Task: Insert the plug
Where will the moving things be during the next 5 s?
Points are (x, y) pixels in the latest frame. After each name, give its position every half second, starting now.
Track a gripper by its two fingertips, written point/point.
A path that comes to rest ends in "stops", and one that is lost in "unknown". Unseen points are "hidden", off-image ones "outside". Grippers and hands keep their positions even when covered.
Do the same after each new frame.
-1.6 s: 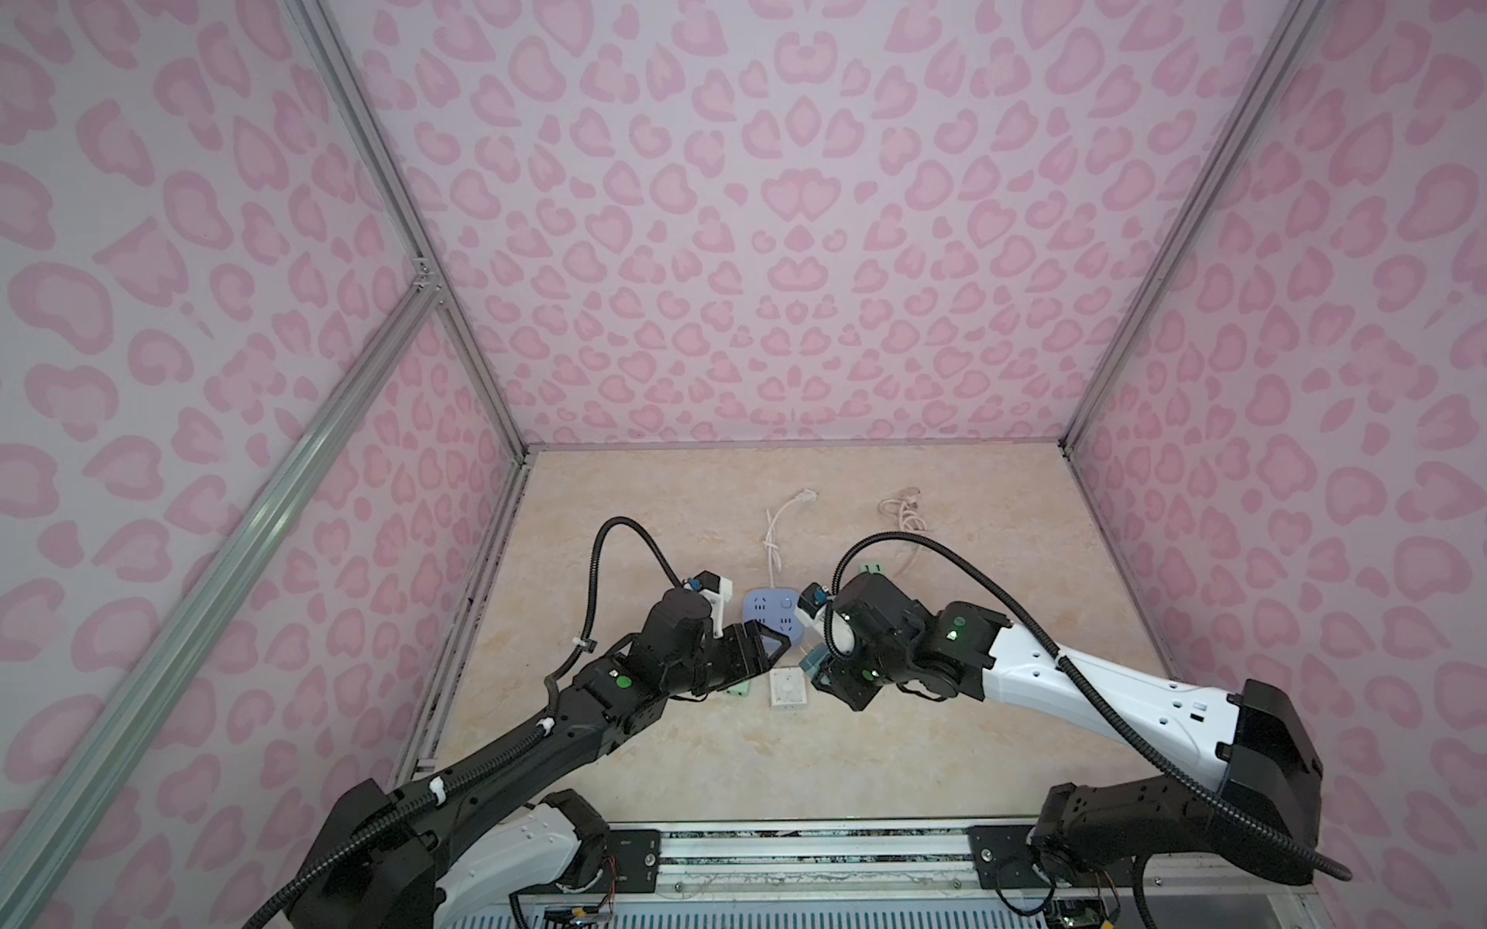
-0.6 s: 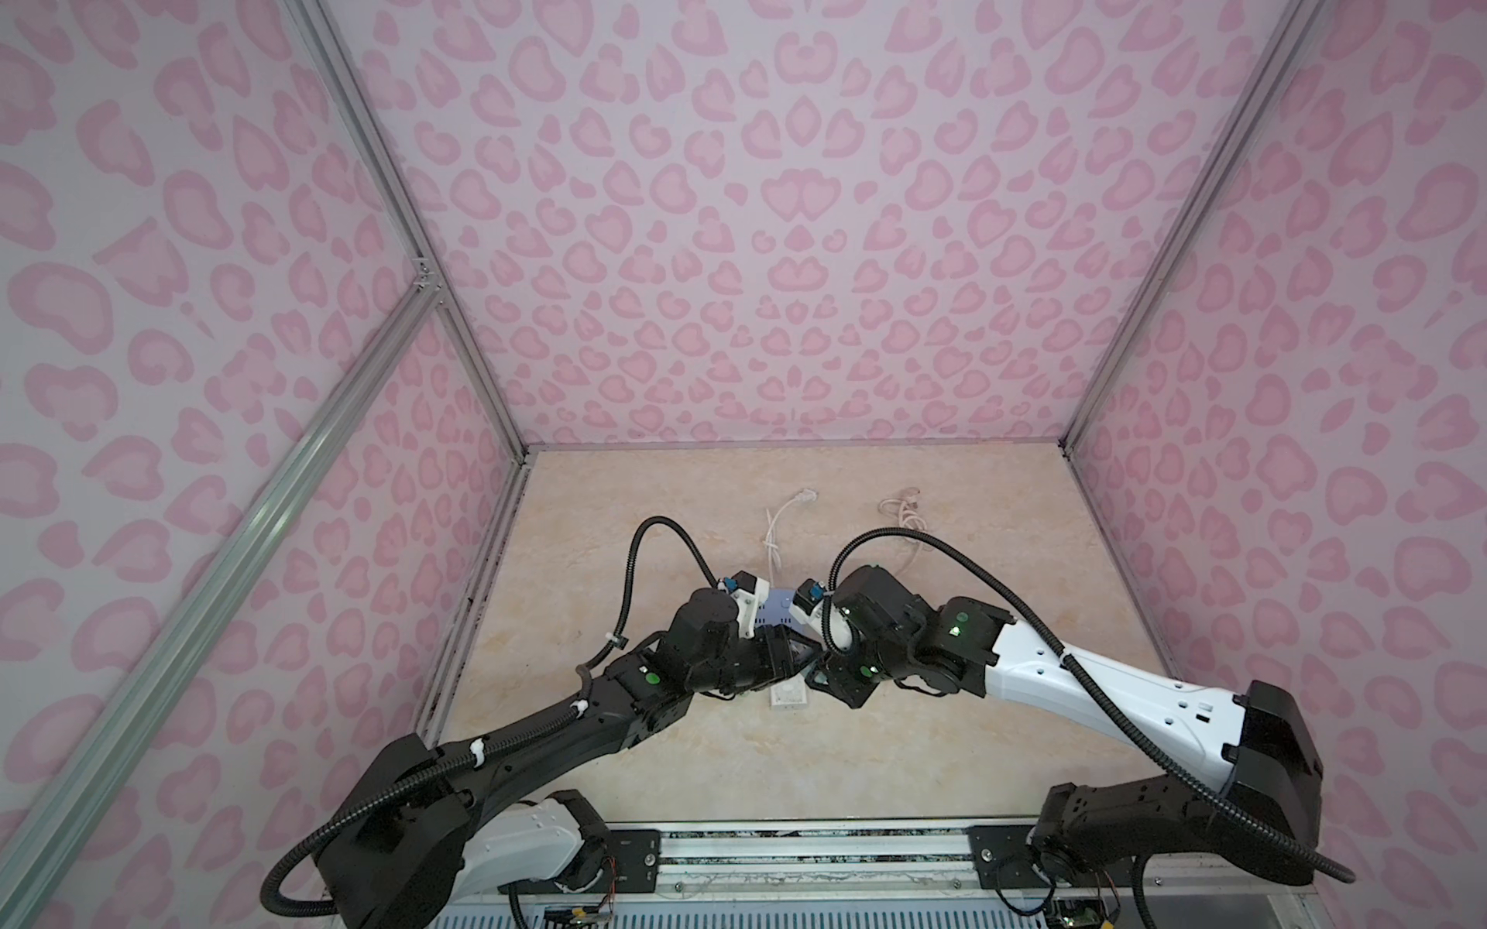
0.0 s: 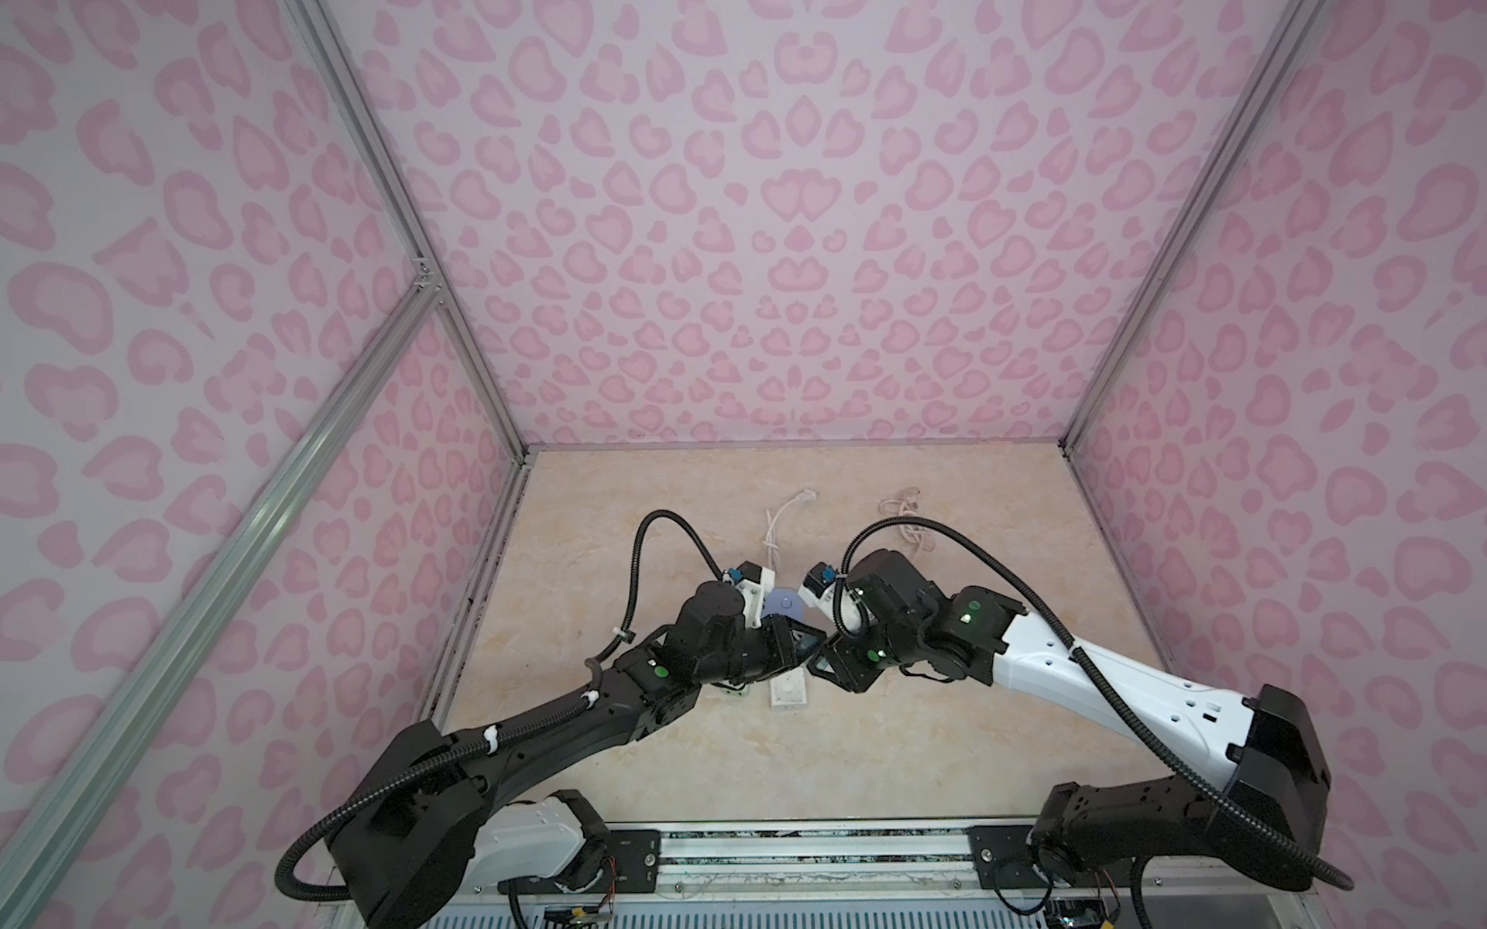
teal plug: hidden hidden (791, 571) (802, 562) (803, 562) (799, 559) (795, 555) (798, 554) (824, 562) (855, 573) (855, 588)
robot's left gripper: (814, 644)/(824, 639) (771, 585)/(779, 577) (785, 560)/(790, 551) (799, 553)/(802, 545) (802, 551)/(805, 543) (798, 551)/(801, 543) (793, 545)/(796, 536) (792, 545)/(800, 532) (744, 554)/(763, 538) (699, 587)/(731, 574) (695, 596)/(727, 584)
robot's right gripper: (812, 666)/(830, 649) (825, 607)/(847, 605) (817, 561)/(826, 566) (811, 552)/(816, 558) (816, 551)/(822, 556) (804, 554)/(809, 559) (796, 542)/(795, 549) (799, 541)/(797, 545) (818, 539)/(821, 543) (859, 569)/(870, 569) (852, 573)/(862, 571)

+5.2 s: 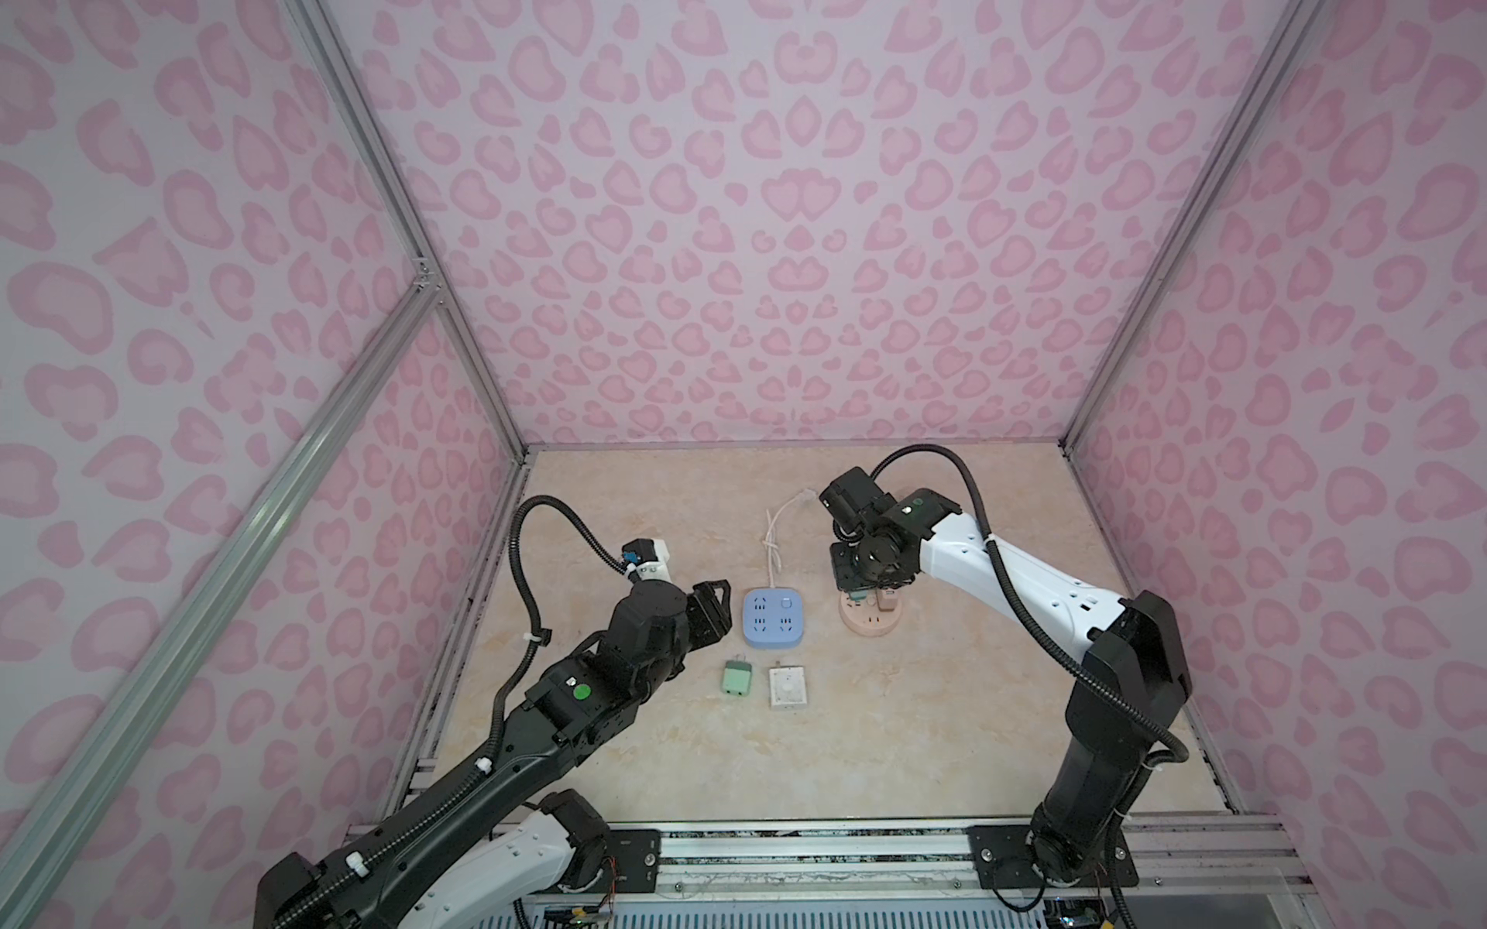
robot's left gripper: (696, 597)/(728, 584) (705, 602)/(737, 589) (704, 604)/(736, 590) (704, 607)/(736, 593) (709, 612)/(741, 599) (706, 618)/(739, 606) (704, 617)/(737, 604) (698, 614)/(732, 602) (670, 637)/(705, 622) (634, 649)/(670, 631) (626, 649)/(662, 630)
robot's right gripper: (852, 575)/(862, 574) (865, 586)/(875, 586) (859, 582)/(869, 582) (855, 587)/(865, 588) (853, 595)/(863, 595) (845, 587)/(855, 587) (843, 604)/(864, 604) (841, 599)/(871, 597) (780, 660)/(807, 648) (743, 679)/(778, 661) (731, 690)/(763, 674)

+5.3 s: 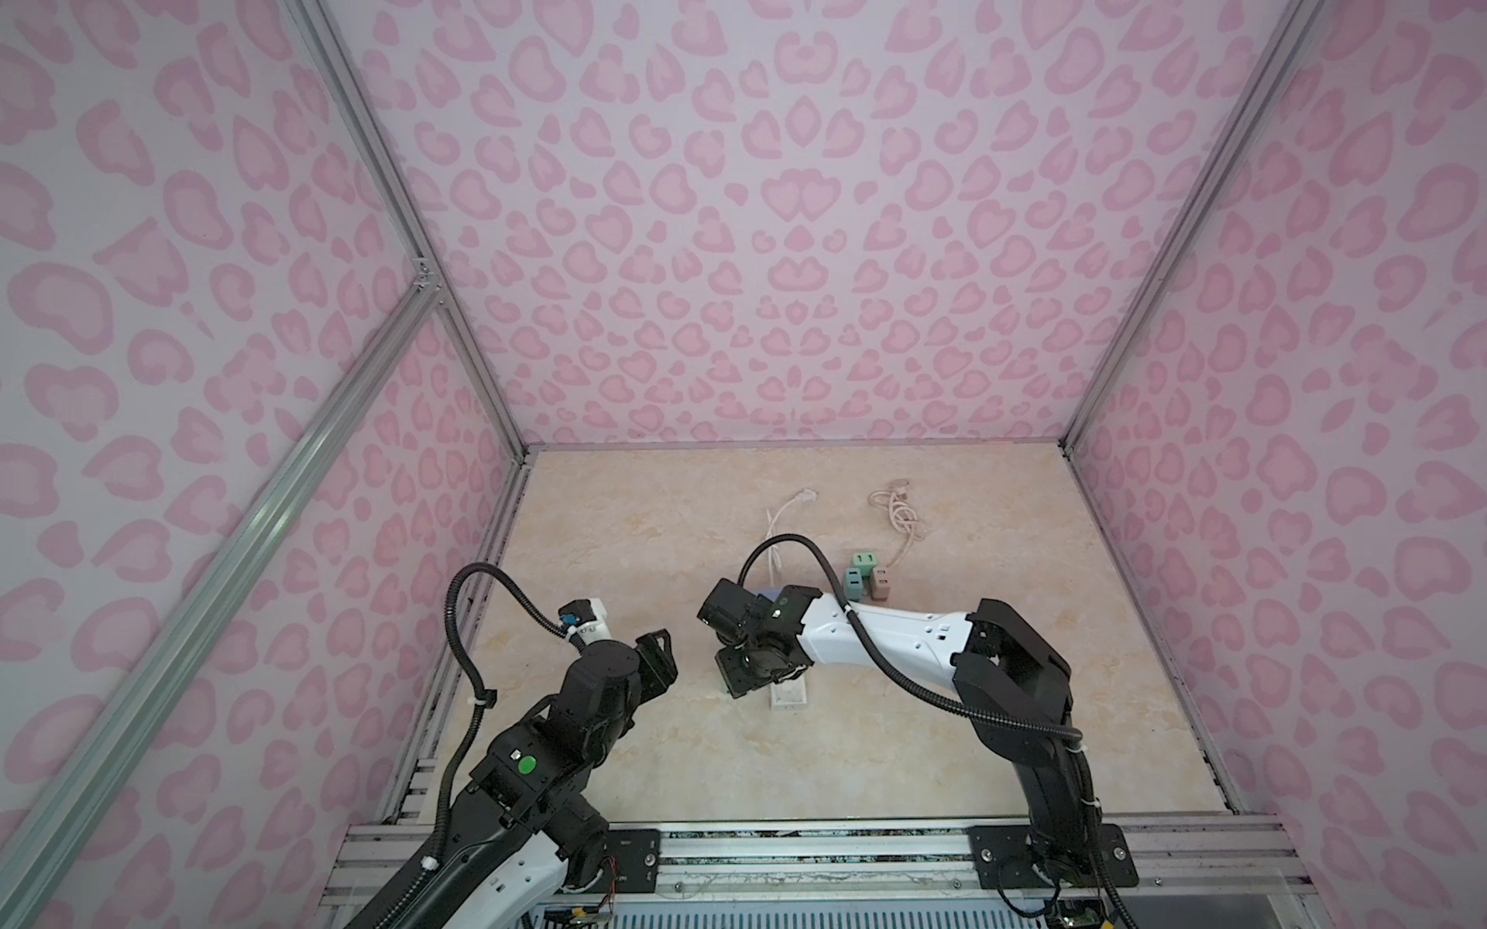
light green plug: hidden hidden hidden hidden (762, 662) hidden hidden hidden (762, 625) (754, 623) (738, 619)
robot's left gripper: (630, 652)/(667, 633) (634, 653)/(670, 635) (639, 654)/(675, 636) (642, 644)/(676, 627) (695, 636)/(722, 626) (749, 643)/(770, 635) (760, 642)/(777, 635) (768, 637)/(778, 633) (760, 633)/(770, 626) (744, 622)/(748, 607) (732, 619)/(731, 603)
robot's right gripper: (729, 683)/(759, 668) (720, 687)/(749, 675) (731, 687)/(746, 680) (735, 684)/(751, 675) (764, 678)/(778, 667) (771, 661)/(784, 649) (770, 657)/(783, 644) (766, 659)/(780, 646) (753, 657)/(783, 629) (762, 621)/(788, 596) (745, 600)/(765, 575)

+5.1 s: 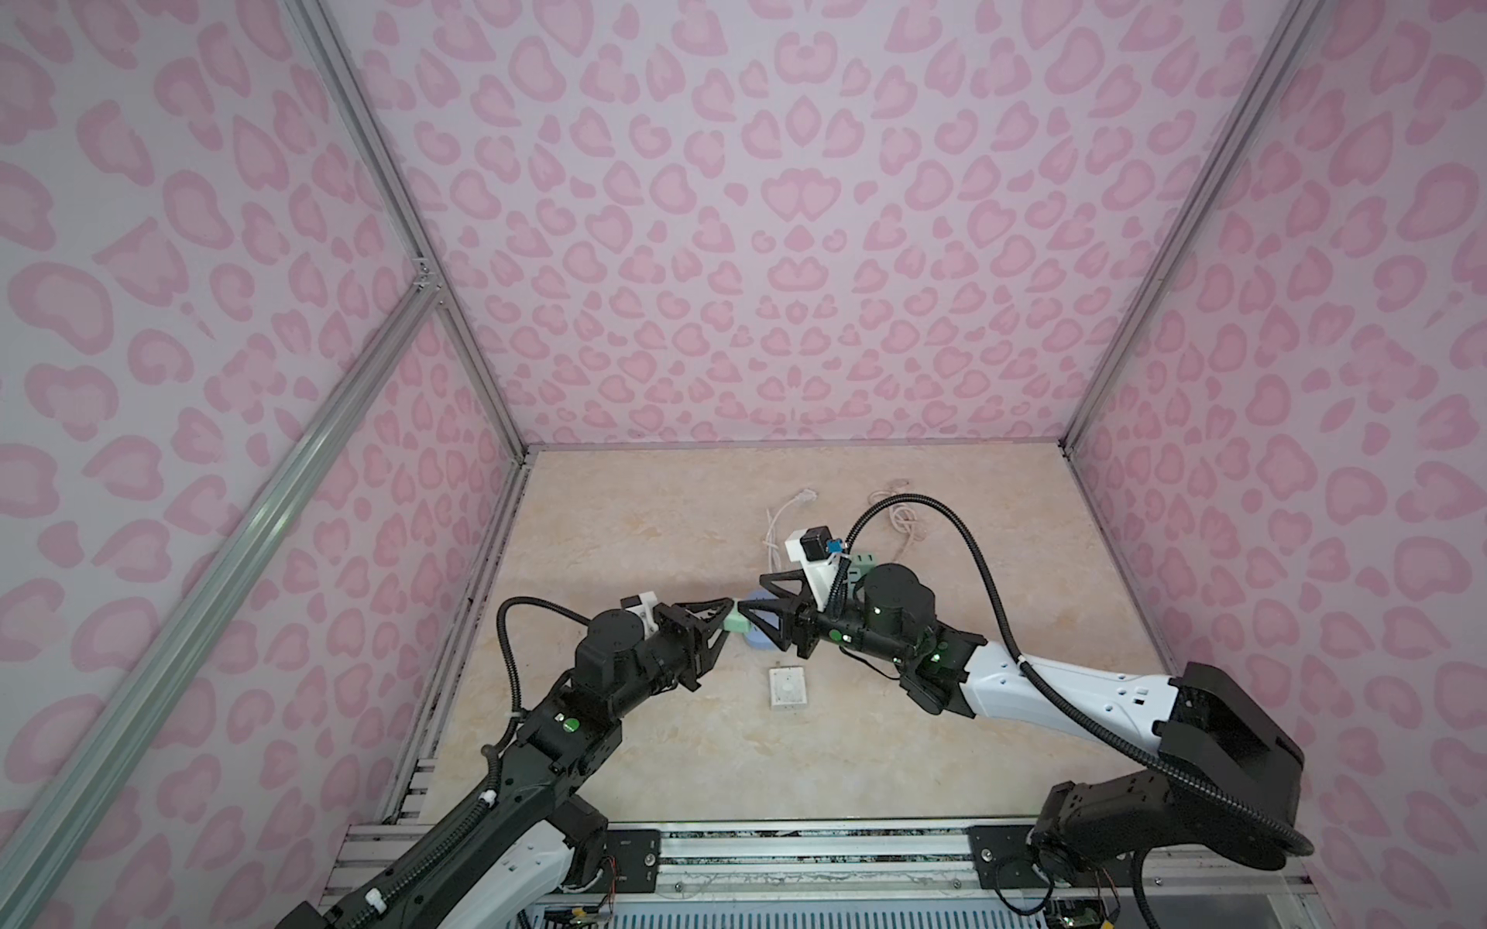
light green plug: (734, 618) (736, 608) (734, 604) (738, 596) (746, 581) (754, 566) (762, 573) (765, 586) (763, 595) stops
robot's left gripper: (731, 618)/(731, 602) (728, 613)/(727, 597) (728, 608)/(726, 592) (729, 606)/(728, 591) (668, 606)/(684, 556) (619, 625)/(661, 582) (612, 633)/(657, 593) stops
robot's right gripper: (740, 605)/(758, 582) (733, 611)/(746, 594) (728, 615)/(742, 597) (732, 611)/(739, 601) (724, 580)/(738, 573) (750, 566)/(767, 565) (755, 571)/(773, 570) (758, 584)/(776, 583) stops

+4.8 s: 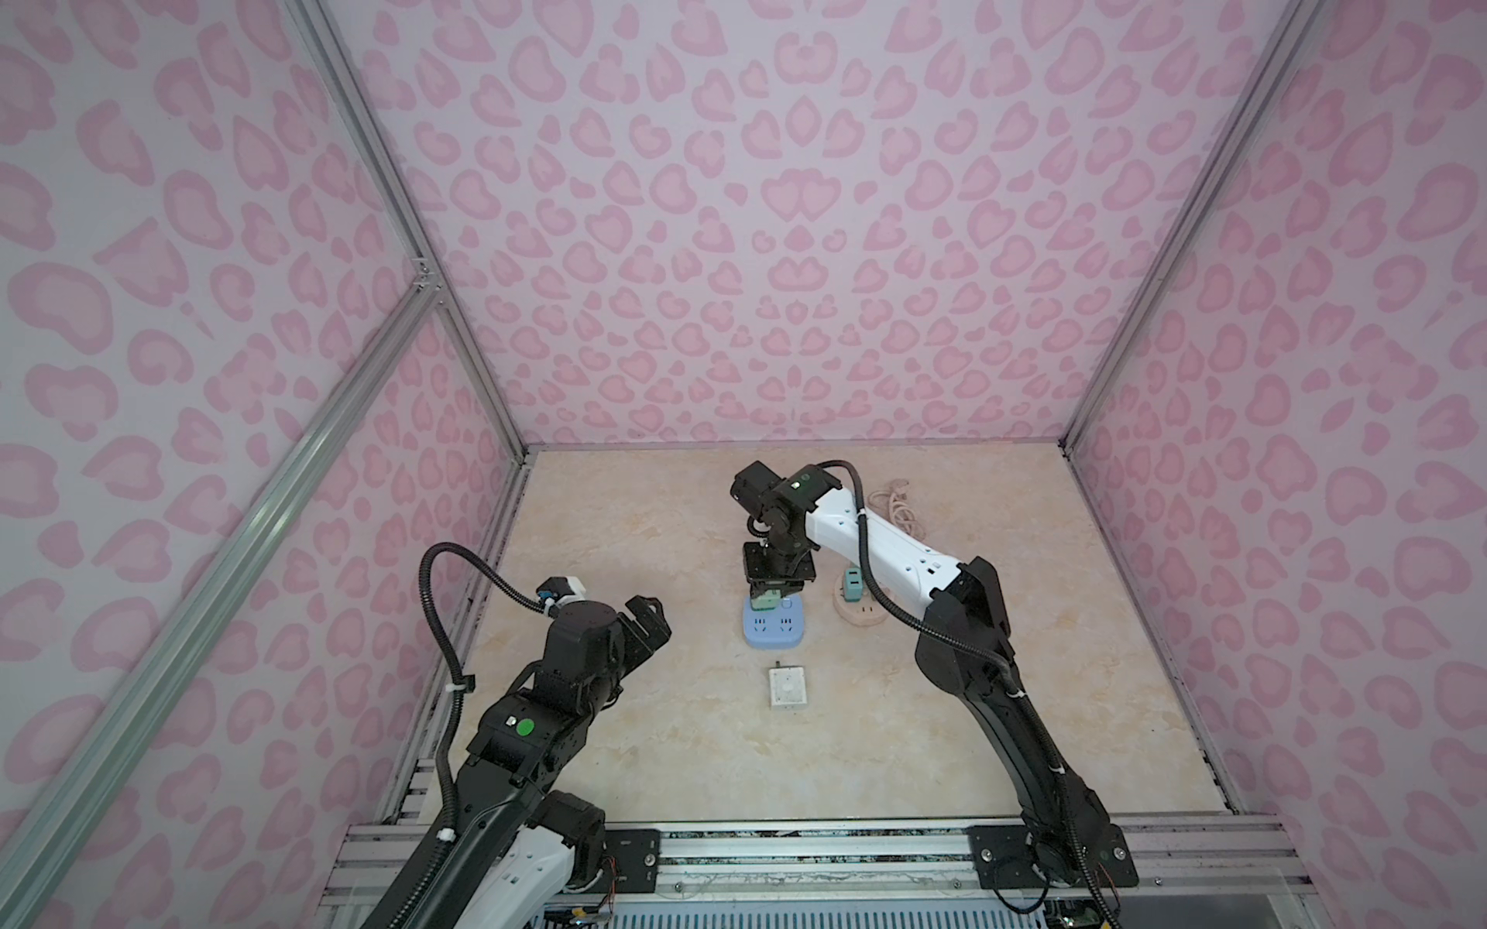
robot's left gripper: (610, 639)/(657, 602) (609, 641)/(657, 604) (611, 647)/(659, 611) (617, 647)/(665, 611) (616, 648)/(667, 614) (619, 641)/(669, 607) (613, 641)/(664, 606) (620, 649)/(670, 615) (625, 651)/(674, 617) (629, 651)/(677, 619) (672, 659)/(716, 639)
robot's right gripper: (756, 595)/(774, 595) (752, 595)/(770, 594) (752, 593)/(770, 592) (751, 606)/(768, 602) (751, 604)/(768, 601) (753, 598)/(786, 590) (786, 592)/(821, 579) (776, 673)/(821, 651) (766, 699)/(805, 680) (783, 713)/(804, 698) (781, 726)/(796, 701)

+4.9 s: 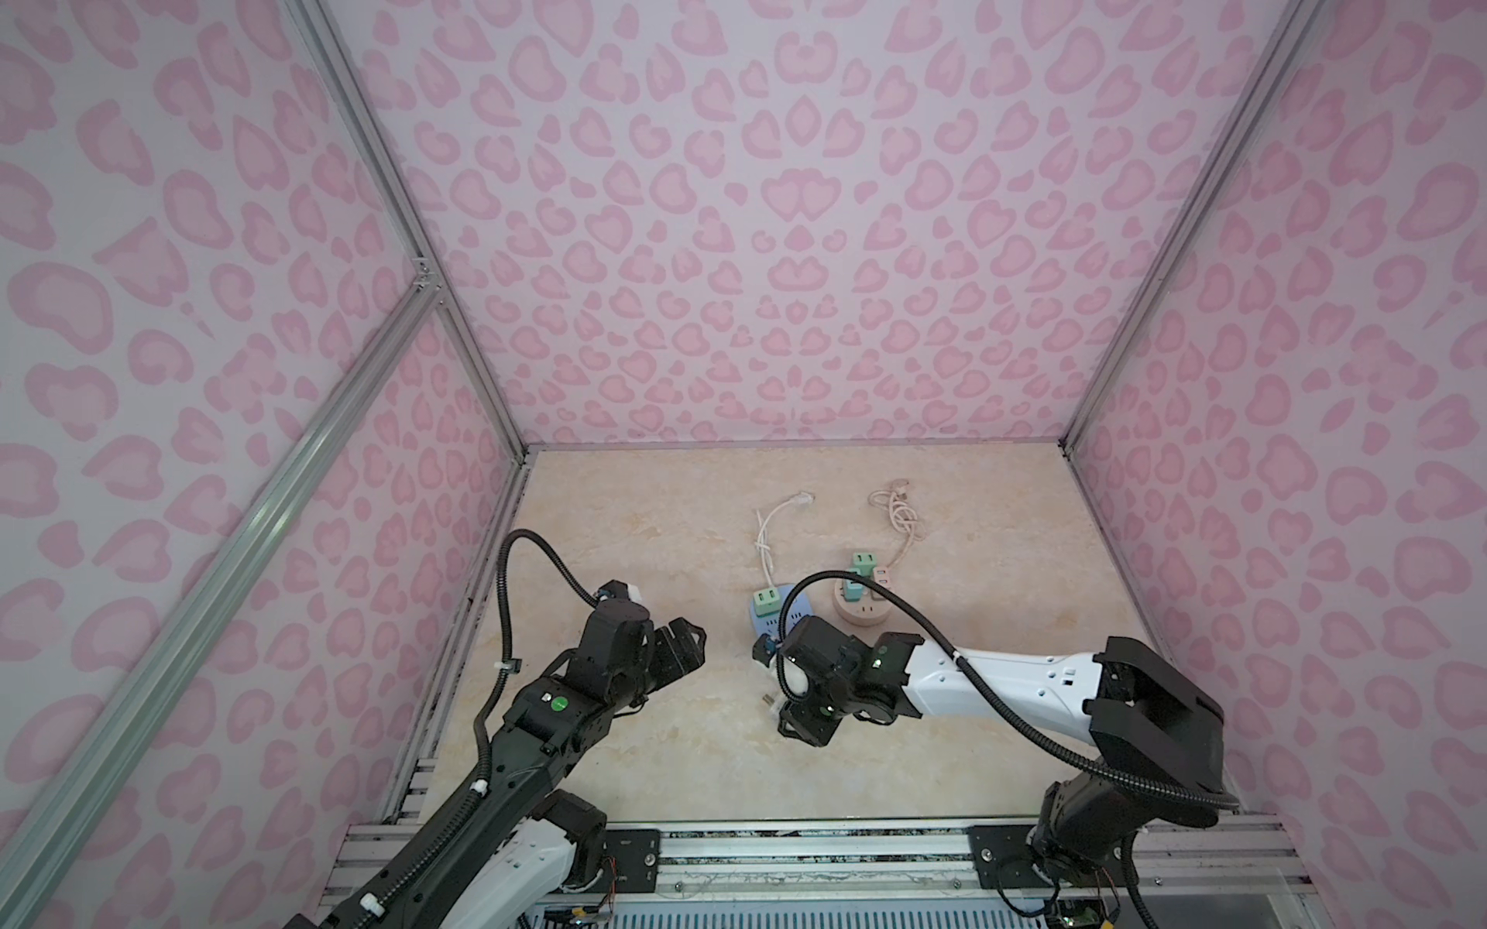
white plug: (783, 708) (769, 697) (761, 687) (754, 678) (749, 674) (747, 670) (755, 649) (768, 630) (774, 634) (776, 641) (771, 629)
robot's left gripper: (660, 657)/(704, 634) (687, 674)/(731, 656) (720, 682)/(755, 660) (738, 683)/(765, 667) (746, 674)/(759, 666) (742, 671)/(756, 663) (724, 642)/(737, 631) (766, 630)/(775, 614) (768, 636)/(776, 621) (772, 644)/(780, 628) (755, 639)/(775, 609)
robot's right gripper: (784, 728)/(799, 704) (767, 718)/(782, 697) (755, 710)/(768, 691) (749, 695)/(763, 676) (744, 693)/(759, 674) (742, 691)/(758, 672) (765, 683)/(800, 634) (796, 676)/(822, 628) (786, 677)/(808, 630) (780, 660)/(793, 633) (785, 643)/(793, 628)

